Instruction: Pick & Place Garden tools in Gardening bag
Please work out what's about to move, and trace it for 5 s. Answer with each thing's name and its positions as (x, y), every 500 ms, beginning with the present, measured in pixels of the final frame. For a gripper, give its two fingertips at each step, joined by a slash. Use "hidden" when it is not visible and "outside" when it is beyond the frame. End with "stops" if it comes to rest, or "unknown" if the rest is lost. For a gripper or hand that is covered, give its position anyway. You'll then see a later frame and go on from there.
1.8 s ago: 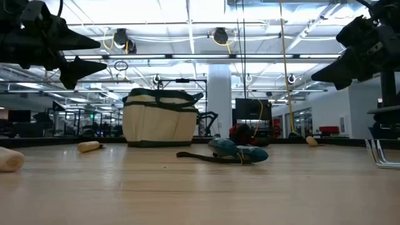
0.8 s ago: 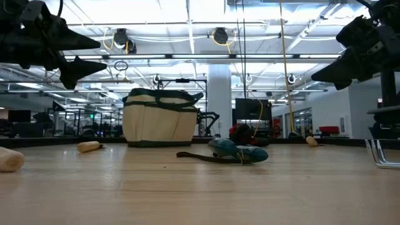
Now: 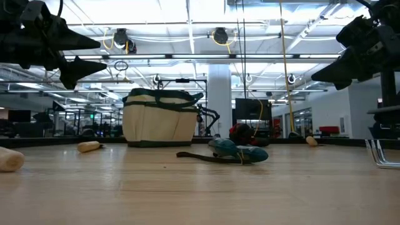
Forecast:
red and black gardening gloves: (246, 135) (246, 135) (246, 135) (246, 135) (246, 135) (246, 135) (246, 135) (246, 135) (244, 136) (243, 135) (224, 50)
robot's left gripper: (107, 66)/(99, 46) (107, 66)/(99, 46) (107, 65)/(101, 47) (108, 46)/(102, 29) (107, 56)/(107, 43) (107, 57)/(107, 46) (105, 64)/(108, 55) (104, 69)/(108, 62) stops
robot's right gripper: (313, 79)/(313, 79) (307, 60)/(307, 60) (303, 44)/(303, 44) (298, 19)/(298, 19) (250, 48)/(251, 48) (234, 88)/(244, 93) (232, 98)/(245, 104) (235, 109)/(249, 114) (235, 141)/(250, 145) (241, 143)/(245, 145) (215, 44)/(217, 47)

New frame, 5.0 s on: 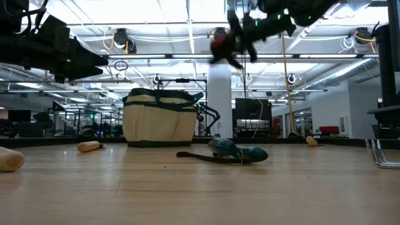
red and black gardening gloves: (224, 50) (190, 25) (165, 49) (159, 70) (158, 75) (158, 81) (157, 83) (156, 82) (161, 83) (160, 82) (164, 86)
robot's left gripper: (104, 71)/(108, 62) (104, 71)/(108, 61) (104, 61)/(108, 44) stops
robot's right gripper: (215, 44)/(217, 47) outside/(179, 2) (156, 47)/(158, 48) (150, 77)/(152, 76) (151, 88)/(155, 85) (153, 88)/(158, 85) (151, 90)/(155, 86) (150, 90)/(153, 85) (159, 90)/(163, 84) (154, 89)/(158, 80) (160, 89)/(164, 72)

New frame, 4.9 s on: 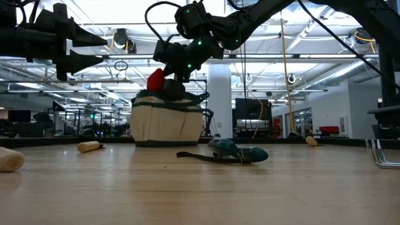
robot's left gripper: (104, 59)/(107, 42) (104, 59)/(107, 42) (104, 58)/(108, 43) (104, 57)/(108, 44) (104, 57)/(108, 45) (104, 57)/(108, 45) (105, 54)/(107, 42) (106, 48)/(106, 35) (109, 45)/(107, 32) (115, 56)/(114, 42) (94, 79)/(96, 62)
robot's right gripper: (159, 92)/(163, 76) (163, 79)/(168, 62) (171, 73)/(178, 56) (188, 56)/(200, 45) (225, 43)/(239, 41) (261, 27)/(275, 37) (270, 44)/(281, 54) (281, 53)/(291, 62) (285, 70)/(295, 79) (289, 80)/(299, 91) (290, 86)/(300, 95)

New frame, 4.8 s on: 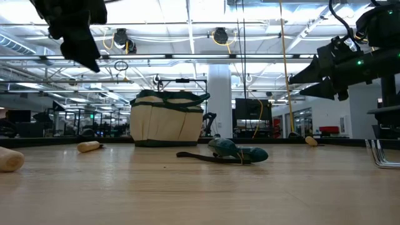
robot's left gripper: (99, 73)/(99, 60) (97, 76)/(103, 53) (44, 90)/(76, 72) outside/(48, 75) outside/(41, 68) outside/(53, 63) outside/(53, 80) outside/(22, 106) outside/(26, 112) (4, 128)/(43, 108) (47, 126)/(77, 106)

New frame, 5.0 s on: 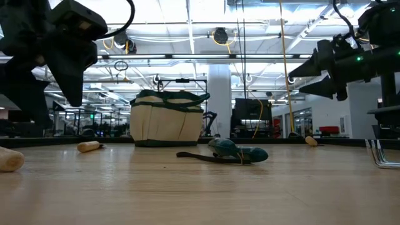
robot's right gripper: (289, 80)/(299, 93) (288, 70)/(297, 86) (288, 66)/(297, 86) (295, 30)/(287, 58) outside/(312, 3) outside outside outside outside outside outside

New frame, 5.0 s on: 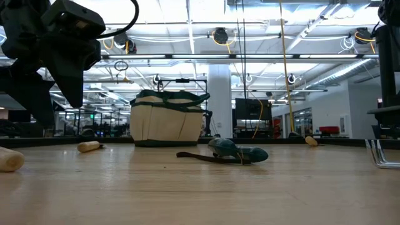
green spray bottle: hidden hidden hidden hidden hidden hidden hidden hidden hidden (198, 10) (183, 48)
robot's right gripper: outside outside outside outside outside outside outside outside outside outside (191, 31)/(192, 32)

